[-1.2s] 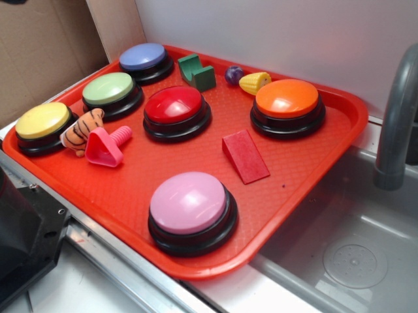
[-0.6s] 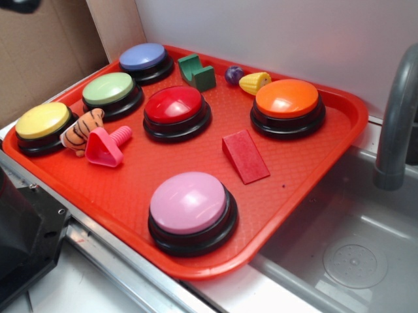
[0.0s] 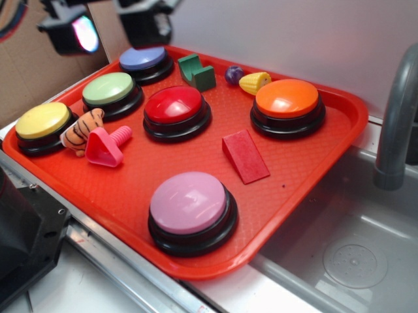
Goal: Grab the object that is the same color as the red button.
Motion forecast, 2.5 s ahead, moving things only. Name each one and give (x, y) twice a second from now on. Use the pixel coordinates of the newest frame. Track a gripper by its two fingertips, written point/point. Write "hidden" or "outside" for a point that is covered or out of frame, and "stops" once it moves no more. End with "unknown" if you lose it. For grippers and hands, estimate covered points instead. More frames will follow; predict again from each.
robot's right gripper: (96, 56)/(154, 47) (160, 103)/(221, 85) (204, 148)/(260, 132) (225, 162)/(278, 146) (236, 161)/(283, 146) (231, 152)/(269, 139)

